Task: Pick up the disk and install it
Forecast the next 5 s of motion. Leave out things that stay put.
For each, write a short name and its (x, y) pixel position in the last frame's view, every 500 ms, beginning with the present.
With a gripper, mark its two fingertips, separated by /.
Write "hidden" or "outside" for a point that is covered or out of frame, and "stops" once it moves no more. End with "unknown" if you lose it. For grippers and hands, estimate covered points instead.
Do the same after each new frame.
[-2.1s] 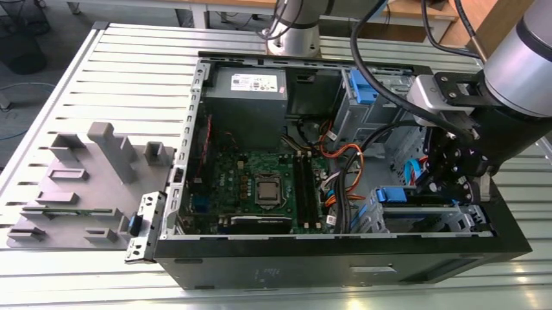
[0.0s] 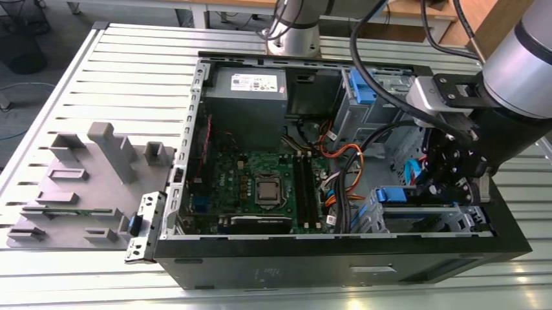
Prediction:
gripper: (426, 184)/(429, 193) (429, 180)/(432, 189) (433, 176)/(436, 186) (434, 176)/(438, 185) (435, 176)/(438, 185) (432, 176)/(436, 186) (433, 176)/(436, 186) (434, 176)/(438, 185) (434, 175)/(437, 185) (433, 174)/(437, 183) (432, 171)/(435, 180)

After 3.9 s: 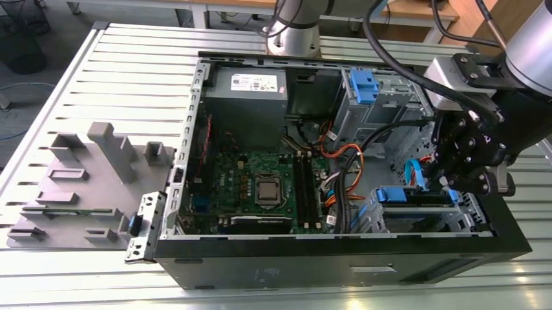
gripper: (434, 175)/(437, 185) (433, 174)/(437, 184) (432, 172)/(436, 181) (431, 169)/(434, 178) (429, 165)/(433, 174) (428, 164)/(432, 173) (428, 164)/(432, 173) (428, 162)/(433, 175) (426, 157)/(434, 178) (429, 157)/(438, 178) (435, 157)/(443, 178)

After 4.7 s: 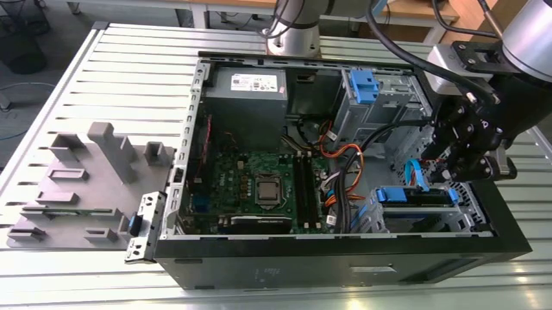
gripper: (432, 157)/(440, 178) (436, 157)/(445, 178) (439, 157)/(448, 178) (438, 155)/(447, 176) (436, 151)/(444, 171) (436, 149)/(444, 169) (442, 149)/(450, 169) (443, 151)/(452, 171) stops

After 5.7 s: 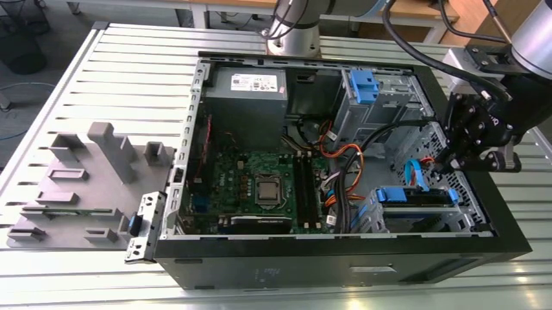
gripper: (445, 160)/(449, 170) (446, 163)/(448, 167) (446, 163)/(448, 167) (448, 162)/(449, 165) (448, 161)/(450, 165) (449, 162)/(450, 165) (448, 162)/(450, 166) (447, 165)/(449, 169) (446, 168)/(448, 172) (446, 173)/(448, 177) (448, 177)/(450, 181)

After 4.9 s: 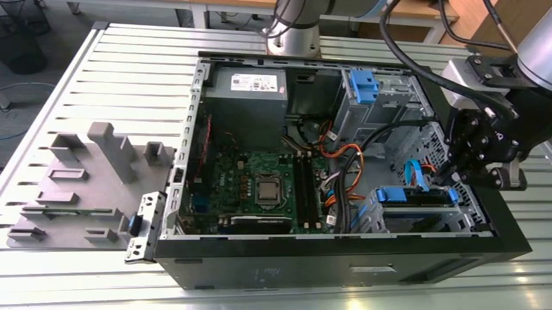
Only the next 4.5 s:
gripper: (448, 176)/(450, 180) (448, 178)/(450, 183) (449, 181)/(451, 185) (449, 183)/(451, 187) (449, 184)/(450, 188) (448, 184)/(450, 188) (448, 183)/(450, 188) stops

